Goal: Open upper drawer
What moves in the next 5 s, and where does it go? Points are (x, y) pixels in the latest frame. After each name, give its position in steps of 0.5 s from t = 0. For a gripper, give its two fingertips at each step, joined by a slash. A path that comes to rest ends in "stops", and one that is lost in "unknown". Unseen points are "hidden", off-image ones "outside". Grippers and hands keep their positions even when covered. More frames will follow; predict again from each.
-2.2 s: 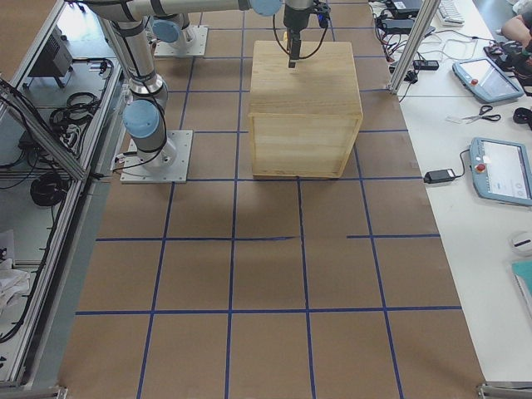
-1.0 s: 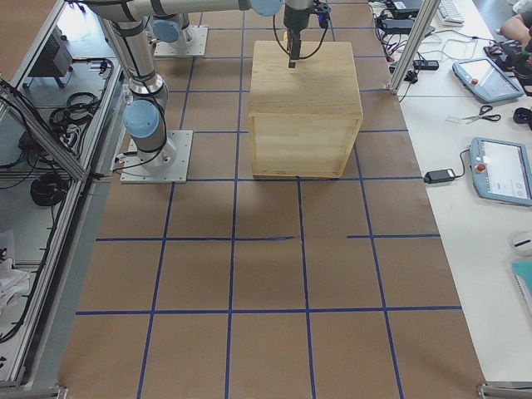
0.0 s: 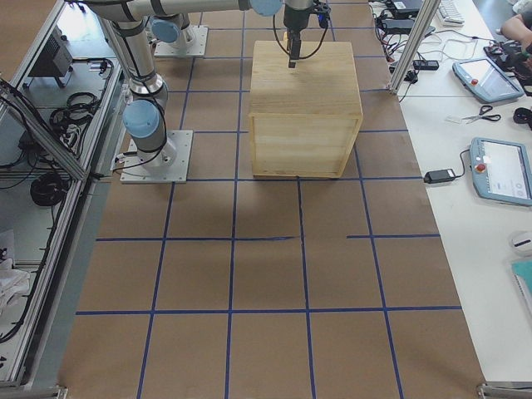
right gripper: (301, 28)/(301, 23) (302, 41)/(302, 36) (303, 47)/(303, 42) (303, 50)/(303, 45) (303, 52)/(303, 47) (303, 52)/(303, 47) (303, 52)/(303, 47) (305, 50)/(305, 46) (306, 48)/(306, 44) (307, 42)/(307, 38) (306, 36)/(306, 32)

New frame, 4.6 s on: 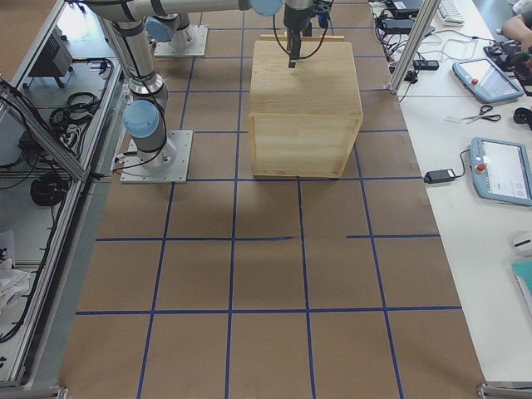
wooden upper drawer: (303, 60) (303, 54) (303, 48) (302, 45) stops
right gripper: (307, 41)/(307, 37) (306, 35)/(306, 30) (306, 29)/(306, 25) (305, 26)/(305, 22) (304, 23)/(304, 19) (304, 22)/(304, 18) stops

